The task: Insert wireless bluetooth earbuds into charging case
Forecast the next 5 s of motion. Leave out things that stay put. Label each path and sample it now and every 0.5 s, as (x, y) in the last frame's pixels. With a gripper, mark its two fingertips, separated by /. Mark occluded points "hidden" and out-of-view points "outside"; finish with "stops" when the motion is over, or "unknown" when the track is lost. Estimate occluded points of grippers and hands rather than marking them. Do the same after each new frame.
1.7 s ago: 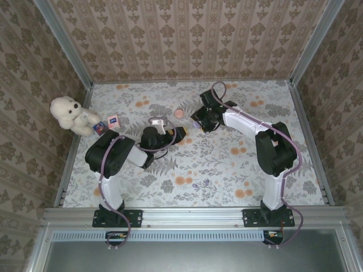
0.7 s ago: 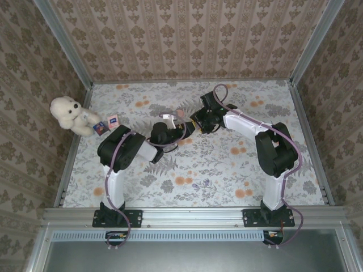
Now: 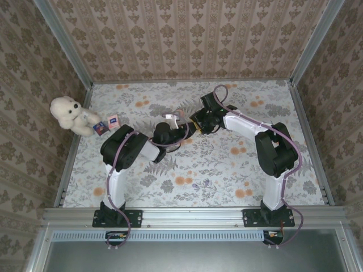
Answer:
purple charging case: (196, 126) (196, 125) (194, 122) (188, 117) (189, 119) (190, 119) (191, 119) (192, 119) stops
robot's left gripper: (195, 123)/(198, 122) (196, 123)/(198, 122) (192, 121)/(193, 120) (188, 117)/(189, 116) (189, 118)/(190, 118) (190, 119)/(191, 119) (191, 118)/(192, 118) stops
robot's right gripper: (192, 120)/(197, 127) (192, 119)/(198, 128) (207, 105)/(215, 116) (202, 116)/(212, 119) (195, 118)/(203, 120) (193, 117)/(201, 120) (197, 119)/(204, 122) (199, 117)/(204, 119) (197, 119)/(201, 120) (195, 117)/(199, 118) (195, 117)/(197, 117)

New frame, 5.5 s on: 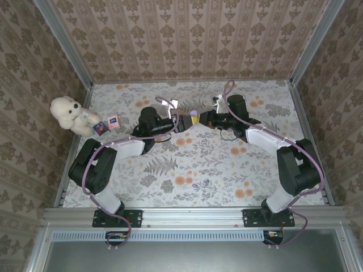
purple charging case: (194, 116) (197, 117) (198, 117) (194, 119) (190, 122) (190, 120) (190, 120) (189, 120) (188, 120) (185, 117) (176, 112)
robot's left gripper: (194, 117)/(197, 117) (183, 114)/(190, 114) (181, 114)/(189, 118) (183, 119)/(190, 122) (185, 119)/(190, 122) (186, 122)/(190, 124) (187, 122)/(190, 124) (188, 123)/(190, 124) (188, 122)/(189, 123) (184, 120)/(185, 121) (177, 115)/(179, 116)
robot's right gripper: (196, 118)/(197, 118) (201, 119)/(201, 119) (203, 114)/(204, 114) (198, 117)/(198, 117) (194, 119)/(194, 119) (193, 118)/(193, 118) (192, 118)/(193, 118) (192, 118)/(192, 118) (192, 117)/(197, 114) (197, 113)/(207, 109) (198, 156)/(209, 154)

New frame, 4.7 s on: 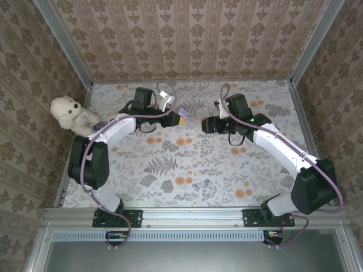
purple charging case: (183, 114) (173, 110) (167, 104) (162, 101) (161, 101) (161, 101) (161, 101) (166, 105) (182, 112) (189, 111) (197, 110)
purple earbud: (195, 185) (195, 185) hidden hidden hidden hidden hidden hidden hidden hidden (200, 108)
robot's left gripper: (182, 117)/(184, 118) (174, 114)/(176, 116) (167, 105)/(170, 106) (162, 101)/(165, 102) (161, 102)/(164, 103) (161, 102)/(164, 103) (161, 102)/(164, 103) (166, 106)/(169, 107) (184, 115)/(186, 117) (194, 116)/(197, 119) (198, 111)/(201, 114)
robot's right gripper: (202, 125)/(213, 124) (192, 167)/(202, 163) (190, 184)/(197, 178) (191, 186)/(198, 180) (191, 187)/(196, 180) (192, 186)/(196, 181) (193, 183)/(196, 181) (196, 160)/(199, 158) (206, 115)/(210, 114) (204, 104)/(207, 103) (202, 104)/(205, 103)

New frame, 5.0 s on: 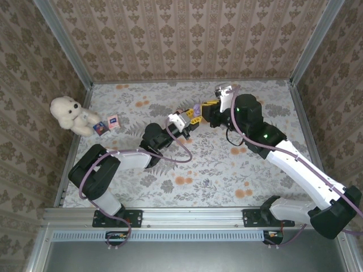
purple charging case: (197, 110) (197, 110) (198, 110) (198, 110) (199, 110) (199, 110) (199, 109) (197, 108) (194, 107) (188, 108) (180, 110)
purple earbud: (200, 108) (199, 108) hidden hidden hidden hidden hidden hidden hidden (190, 109) (182, 111)
robot's left gripper: (198, 111)/(201, 114) (198, 110)/(201, 113) (200, 111)/(202, 114) (200, 111)/(202, 114) (200, 111)/(203, 115) (200, 111)/(203, 114) (200, 111)/(203, 114) (200, 110)/(203, 113) (199, 109)/(201, 112) (188, 108)/(191, 111) (178, 111)/(181, 113)
robot's right gripper: (202, 104)/(205, 102) (200, 105)/(203, 103) (198, 105)/(201, 103) (199, 105)/(202, 103) (200, 106)/(203, 105) (198, 110)/(201, 109) (195, 112)/(201, 108) (194, 108)/(207, 101) (212, 101)/(226, 102) (212, 166)/(224, 169) (207, 178)/(216, 181)

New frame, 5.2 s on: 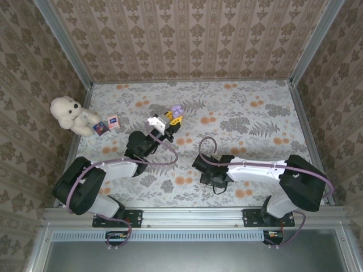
purple charging case: (177, 111) (176, 111) (176, 112) (176, 112) (178, 111) (184, 110) (192, 106) (195, 104) stops
purple earbud: (179, 112) (178, 112) (178, 113) (178, 113) (180, 113) (186, 111) (195, 107) (197, 105) stops
purple earbud: hidden hidden hidden hidden hidden hidden (202, 103) (200, 103) (198, 104) (196, 105) (194, 105)
robot's left gripper: (177, 112)/(180, 114) (176, 112)/(179, 115) (176, 112)/(179, 114) (176, 112)/(179, 114) (177, 113)/(180, 115) (185, 110)/(187, 113) (193, 107)/(195, 110) (196, 105)/(198, 108) stops
robot's right gripper: (205, 178)/(214, 180) (202, 180)/(210, 182) (205, 181)/(210, 182) (205, 178)/(208, 178) (210, 148)/(213, 149) (212, 106)/(215, 107) (206, 94)/(209, 94) (204, 95)/(206, 95) (201, 98)/(203, 97) (201, 99)/(203, 99) (200, 101)/(202, 100)

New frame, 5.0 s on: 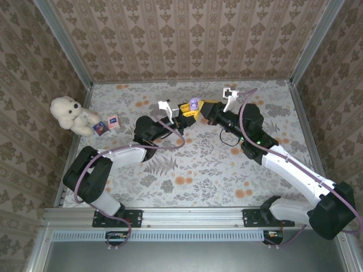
purple charging case: (195, 104) (195, 104) (196, 109) (196, 116) (196, 117) (194, 119) (191, 126) (187, 132) stops
purple earbud: (197, 106) (197, 106) (198, 110) (198, 117) hidden hidden hidden hidden hidden hidden hidden
purple earbud: (194, 105) (193, 105) (193, 110) (194, 117) hidden hidden hidden hidden hidden hidden hidden
robot's left gripper: (197, 105)/(199, 109) (197, 105)/(198, 108) (196, 113)/(197, 116) (197, 118)/(198, 121) (198, 120)/(200, 123) (197, 116)/(199, 117) (194, 132)/(196, 131) (190, 136)/(192, 133) (180, 143)/(184, 133) (147, 119)/(162, 113) (104, 124)/(123, 120)
robot's right gripper: (200, 101)/(202, 100) (200, 101)/(208, 100) (210, 80)/(220, 82) (195, 100)/(204, 102) (200, 112)/(207, 114) (213, 118)/(223, 121) (218, 124)/(229, 128) (219, 122)/(230, 126) (221, 118)/(234, 124) (235, 114)/(254, 122) (255, 120)/(276, 126)

